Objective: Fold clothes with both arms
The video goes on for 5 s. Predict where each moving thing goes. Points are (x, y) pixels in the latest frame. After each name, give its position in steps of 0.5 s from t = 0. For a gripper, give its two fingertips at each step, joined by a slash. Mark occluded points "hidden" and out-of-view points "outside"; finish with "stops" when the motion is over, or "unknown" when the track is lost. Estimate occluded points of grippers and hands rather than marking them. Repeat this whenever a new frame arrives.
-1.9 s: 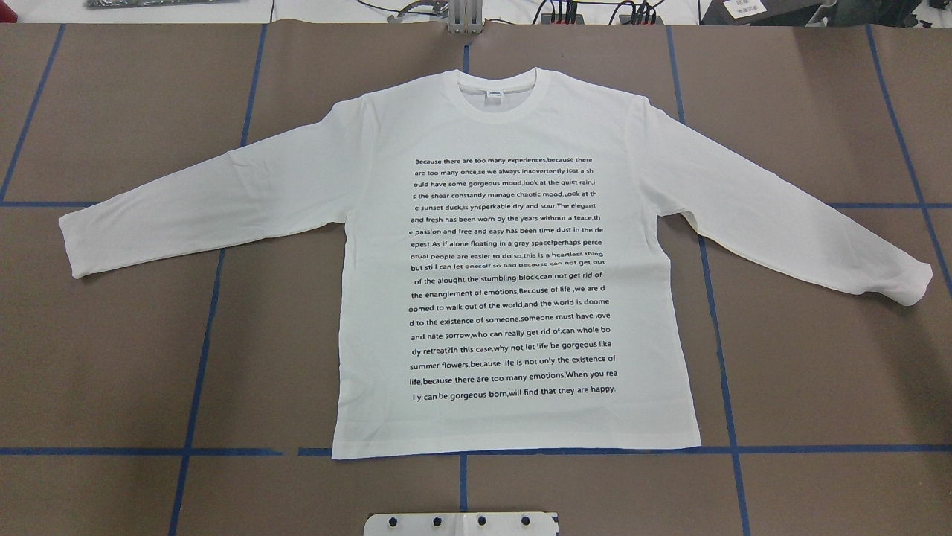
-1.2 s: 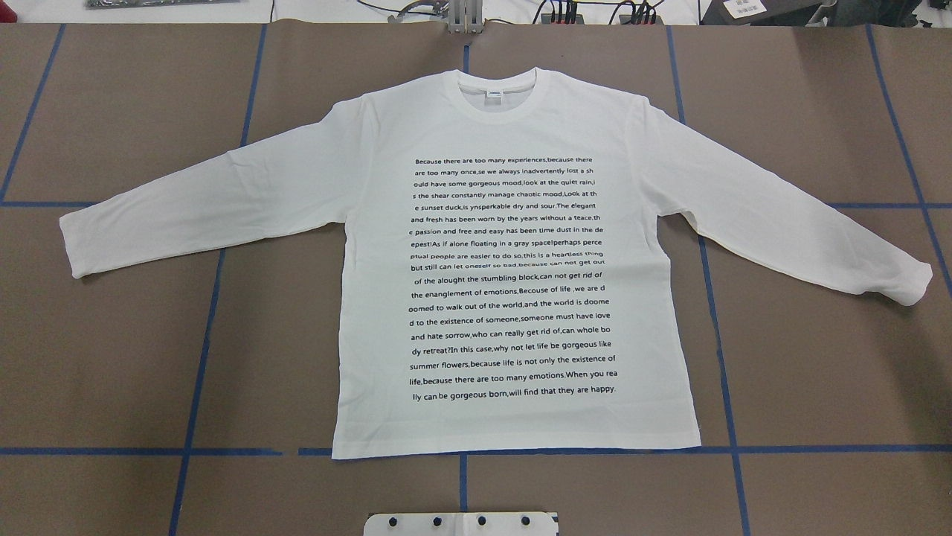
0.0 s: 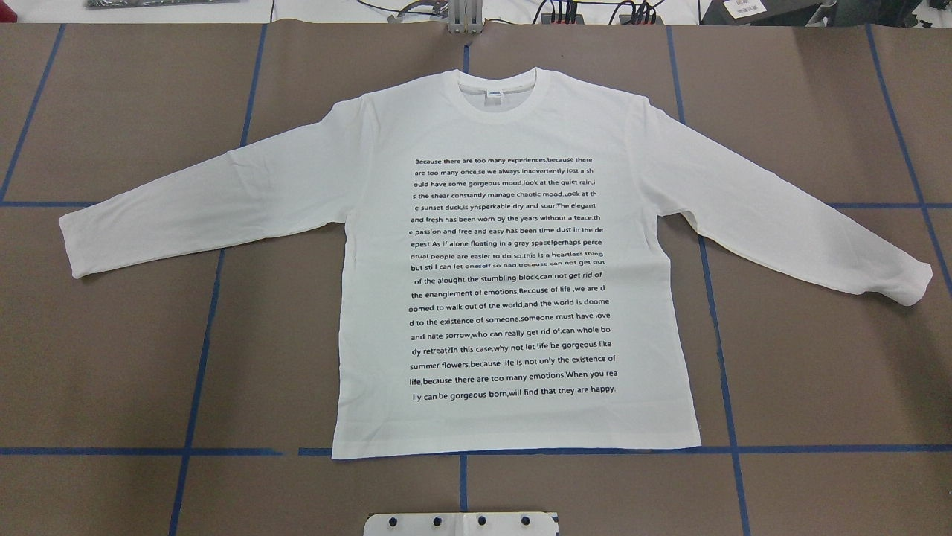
white long-sleeve printed shirt: (501, 253) (501, 253) (501, 253) (501, 253) (501, 253) (501, 253) (501, 253) (499, 253) (490, 253) (476, 254) (470, 256)
robot's right gripper: outside (935, 236)/outside (911, 251)/outside (907, 259)/outside (905, 259)/(942, 269) (920, 266)/(923, 267) (909, 251)/(909, 252) (879, 221)/(879, 222) (772, 153)/(773, 153) (589, 121)/(589, 122) (419, 134)/(419, 134)

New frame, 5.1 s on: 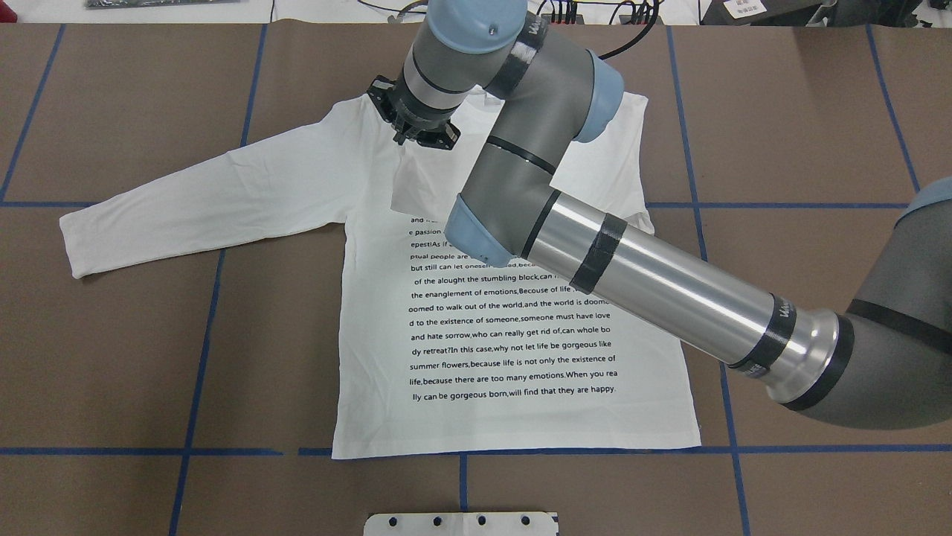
robot's left gripper: outside outside outside outside outside outside (33, 233)/(76, 231) (67, 263)/(105, 260) (74, 268)/(101, 266) (90, 263)/(90, 263) (84, 261)/(90, 261)
robot's right gripper: (400, 139)/(401, 139) (362, 168)/(362, 169) (360, 167)/(369, 173) (345, 145)/(384, 175) (519, 161)/(552, 190) (684, 160)/(732, 193) (761, 175)/(811, 199) (769, 183)/(821, 205) stops

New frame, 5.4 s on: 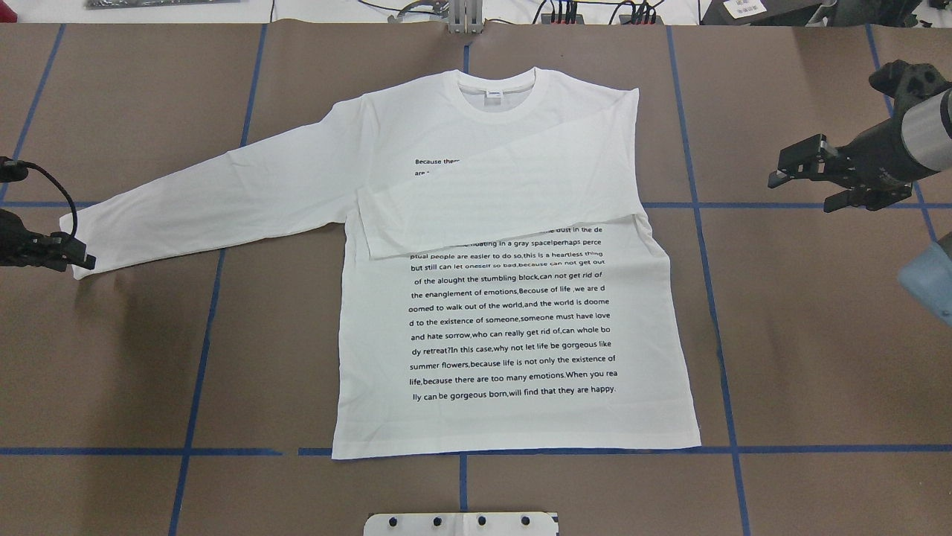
white long-sleeve printed shirt: (467, 258) (467, 258) (467, 258) (467, 258) (468, 258) (469, 258) (483, 260) (497, 265) (506, 269) stops
robot's left gripper: (66, 266)/(93, 264) (66, 267)/(93, 265) (66, 266)/(93, 264) (71, 270)/(98, 268) (81, 273)/(95, 272) (98, 263)/(100, 262) (192, 195)/(195, 194) (379, 179)/(382, 178) (543, 186)/(546, 184) (615, 221)/(618, 220) (624, 235)/(637, 228)
robot's right gripper: (771, 184)/(822, 206) (772, 184)/(823, 207) (773, 185)/(824, 208) (775, 187)/(826, 210) (775, 188)/(827, 210) (776, 188)/(827, 211) (777, 187)/(829, 210) (785, 186)/(837, 209) (793, 187)/(846, 209) stops

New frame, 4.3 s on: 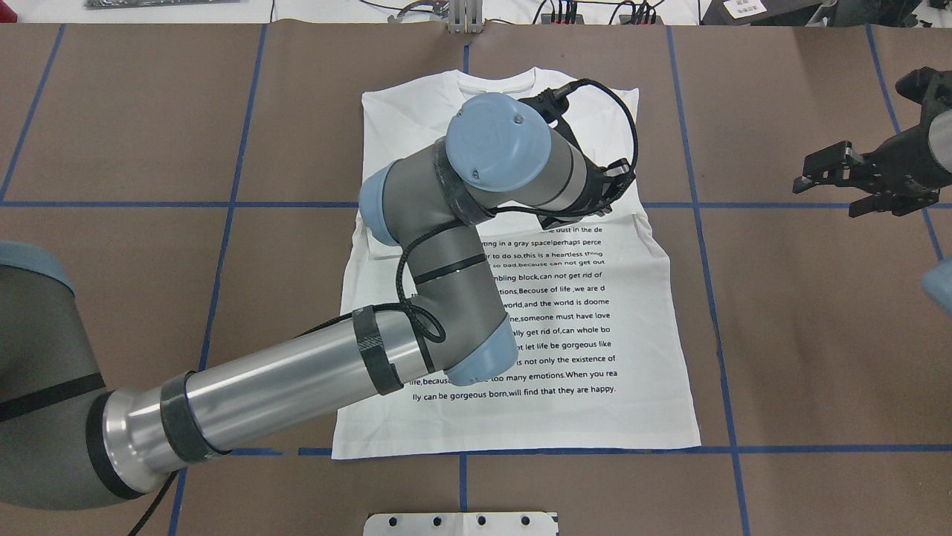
robot's left gripper: (600, 207)/(603, 206) (623, 233)/(627, 231) (612, 239)/(653, 219) (526, 252)/(587, 231) (401, 236)/(463, 231) (346, 222)/(407, 222) (342, 223)/(404, 222) (343, 222)/(404, 222) (341, 222)/(403, 221) (336, 225)/(398, 222) (334, 226)/(395, 223)
robot's right gripper: (795, 188)/(847, 210) (796, 188)/(848, 210) (794, 186)/(846, 208) (756, 195)/(807, 220) (665, 252)/(715, 283) (630, 324)/(675, 360) (658, 380)/(701, 417) (670, 409)/(712, 444) (674, 421)/(712, 451) (674, 427)/(710, 455) (682, 435)/(696, 446)

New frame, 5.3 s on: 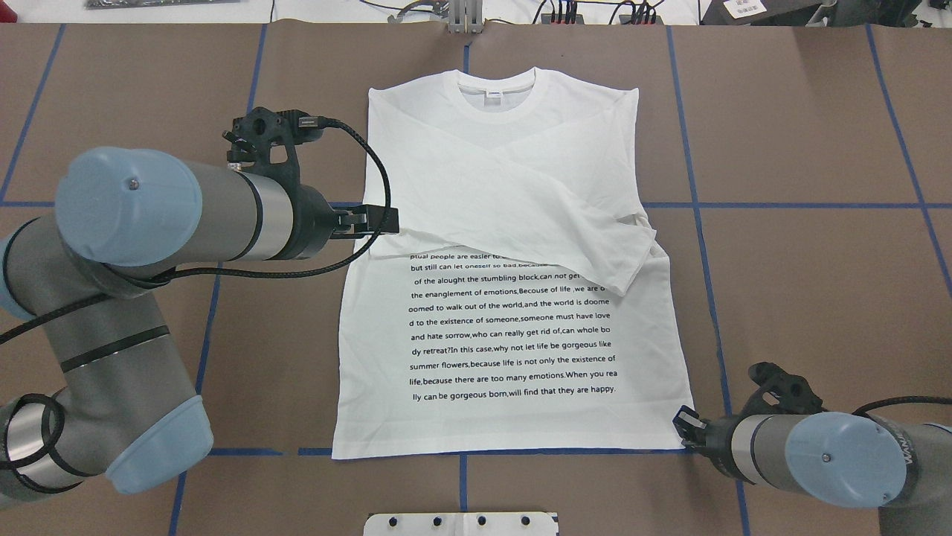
white long-sleeve printed shirt: (509, 272) (509, 273) (509, 274) (509, 274) (509, 274) (509, 274) (509, 275) (509, 276) (502, 285) (492, 301) (485, 316)
robot's left gripper: (332, 230)/(393, 226) (332, 334)/(390, 318) (326, 436)/(382, 414) (322, 449)/(371, 429) (323, 452)/(360, 437) (326, 456)/(354, 445) (336, 459)/(347, 454) (344, 457)/(344, 457) (326, 462)/(326, 462) (285, 479)/(286, 479) (287, 506)/(287, 506)
robot's right gripper: (687, 440)/(688, 441) (686, 442)/(687, 443) (691, 444)/(692, 445) (695, 446)/(696, 447) (695, 447)/(696, 448) (696, 447)/(697, 448) (696, 447)/(697, 448) (696, 448)/(697, 448) (688, 458)/(689, 459) (679, 477)/(679, 477) (674, 495)/(675, 496)

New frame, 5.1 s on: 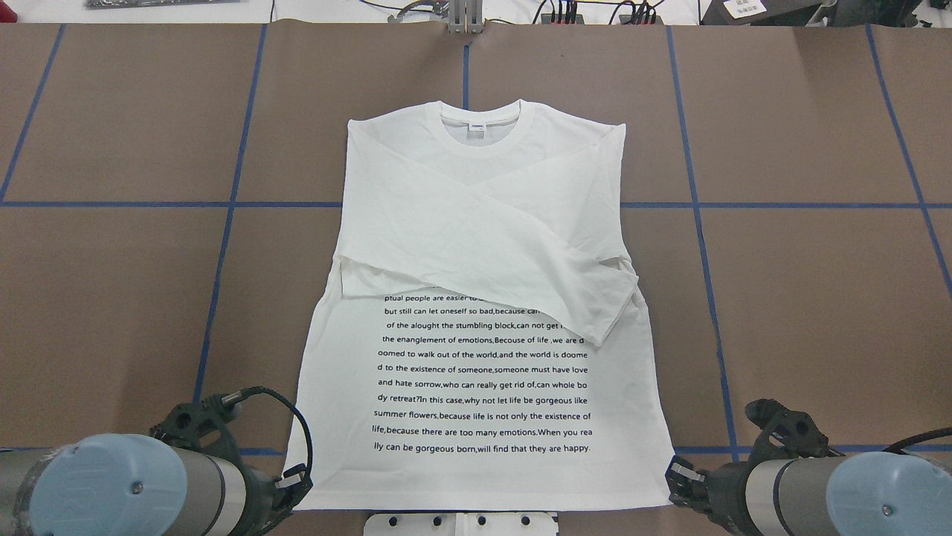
white long-sleeve printed shirt: (483, 320) (485, 311) (487, 261) (488, 241) (489, 223) (488, 211) (487, 203) stops
robot's left gripper: (288, 508)/(289, 508) (306, 455)/(307, 455) (338, 332)/(338, 332) (342, 227)/(343, 227) (326, 171)/(326, 171) (338, 134)/(338, 134) (338, 130)/(338, 130) (335, 130)/(335, 130) (330, 128)/(330, 128) (326, 126)/(330, 125) (320, 113)/(342, 101)
robot's right gripper: (675, 497)/(676, 498) (681, 449)/(682, 450) (693, 336)/(694, 336) (672, 226)/(672, 227) (672, 172)/(673, 172) (656, 144)/(657, 145) (646, 131)/(647, 132) (637, 122)/(638, 122) (634, 120)/(635, 120) (624, 115)/(635, 122) (621, 122)/(653, 143)

